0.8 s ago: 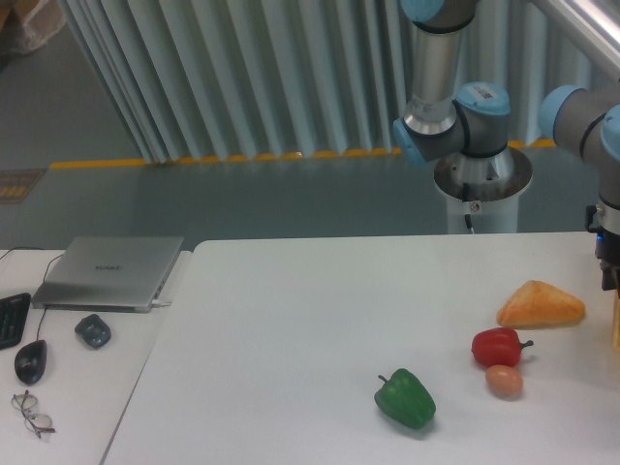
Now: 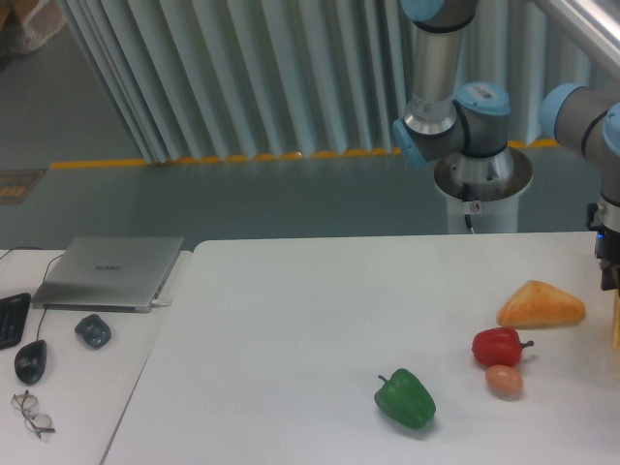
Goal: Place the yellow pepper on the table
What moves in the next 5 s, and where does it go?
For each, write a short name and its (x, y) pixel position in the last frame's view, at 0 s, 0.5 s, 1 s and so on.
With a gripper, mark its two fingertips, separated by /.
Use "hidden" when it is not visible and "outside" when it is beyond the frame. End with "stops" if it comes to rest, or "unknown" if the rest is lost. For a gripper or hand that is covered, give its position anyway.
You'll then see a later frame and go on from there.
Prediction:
gripper: outside/(611, 289) outside/(611, 295) outside outside outside outside outside outside outside outside outside

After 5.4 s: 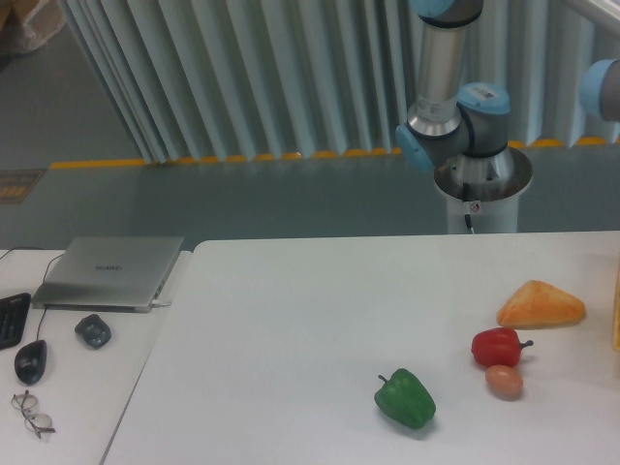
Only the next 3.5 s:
yellow bell pepper: hidden (601, 370) (547, 379) (544, 383) (552, 388) stops
gripper: outside (614, 359)/(591, 363) (553, 366)/(531, 368) (559, 371)/(528, 374) (572, 366)/(513, 373) (580, 353)/(516, 350) (594, 337)/(546, 309) (605, 332)/(579, 292)

